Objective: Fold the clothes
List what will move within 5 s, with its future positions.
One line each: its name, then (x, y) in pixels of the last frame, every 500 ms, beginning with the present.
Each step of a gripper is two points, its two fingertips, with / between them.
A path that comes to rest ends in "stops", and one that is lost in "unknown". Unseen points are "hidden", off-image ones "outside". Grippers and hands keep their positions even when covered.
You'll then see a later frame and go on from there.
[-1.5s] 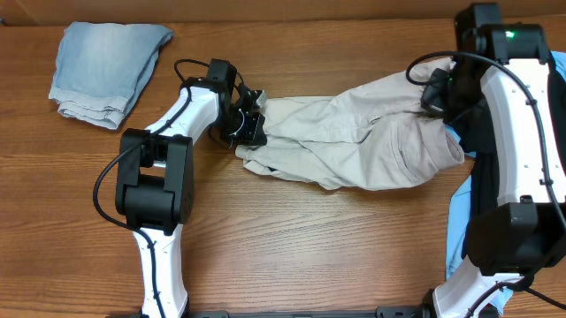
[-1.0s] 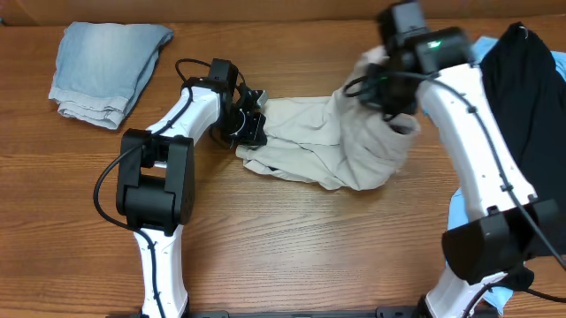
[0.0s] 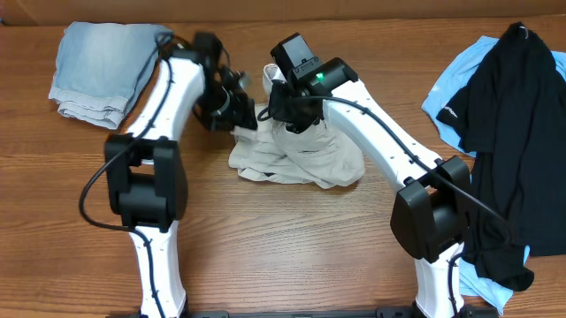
beige shorts: (297, 138) (295, 137) (292, 137) (290, 137) (287, 138) (287, 138) (287, 138) (289, 138) (297, 141) (316, 148) (289, 104)
robot's left gripper: (234, 128)/(255, 126) (196, 90)/(226, 88) (182, 92)/(212, 88) (182, 91)/(212, 87) (178, 91)/(216, 85) (178, 94)/(217, 90) (199, 120)/(233, 118) (223, 132)/(253, 129) (245, 131)/(274, 133) (281, 136)/(282, 136) (256, 96)/(257, 96)
robot's right gripper: (278, 113)/(286, 114) (256, 123)/(267, 125) (232, 152)/(245, 151) (287, 108)/(290, 109) (245, 163)/(257, 162) (256, 125)/(291, 130) (328, 71)/(366, 88) (333, 78)/(372, 93) (334, 78)/(373, 93) (337, 81)/(377, 96) (338, 81)/(378, 96)

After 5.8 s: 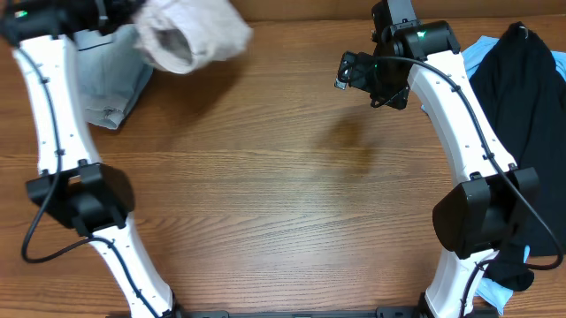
beige shorts: (190, 32) (136, 23) (123, 25) (109, 50) (103, 61) stops
robot's left gripper: outside outside outside (70, 62)/(70, 54) (52, 128)/(77, 98) (51, 65)/(85, 46) (58, 39)/(102, 31) (77, 75)/(116, 67) (52, 50)/(98, 42) outside (2, 2)/outside
robot's right gripper: (339, 85)/(379, 99) (340, 90)/(381, 104) (340, 91)/(381, 104) (342, 94)/(383, 106) (342, 92)/(383, 104) (342, 92)/(383, 104) (342, 92)/(383, 104) (342, 94)/(383, 106) (360, 57)/(409, 65) (449, 49)/(524, 49) (473, 66)/(555, 64)

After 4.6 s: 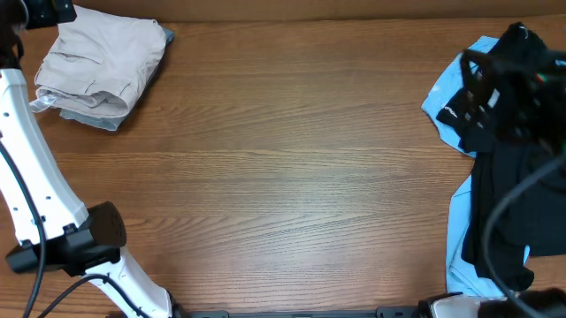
robot's left gripper: outside (2, 2)/outside (2, 2)/outside (3, 2)/outside (3, 2)/outside (3, 2)/outside (3, 2)/outside (9, 12)/(70, 3) (86, 152)/(137, 141) (146, 180)/(191, 180) (152, 199)/(197, 198)
robot's right gripper: (466, 60)/(545, 59) (470, 65)/(551, 63) (422, 43)/(489, 42) (421, 133)/(477, 129) (392, 182)/(438, 173) (400, 182)/(447, 176) stops

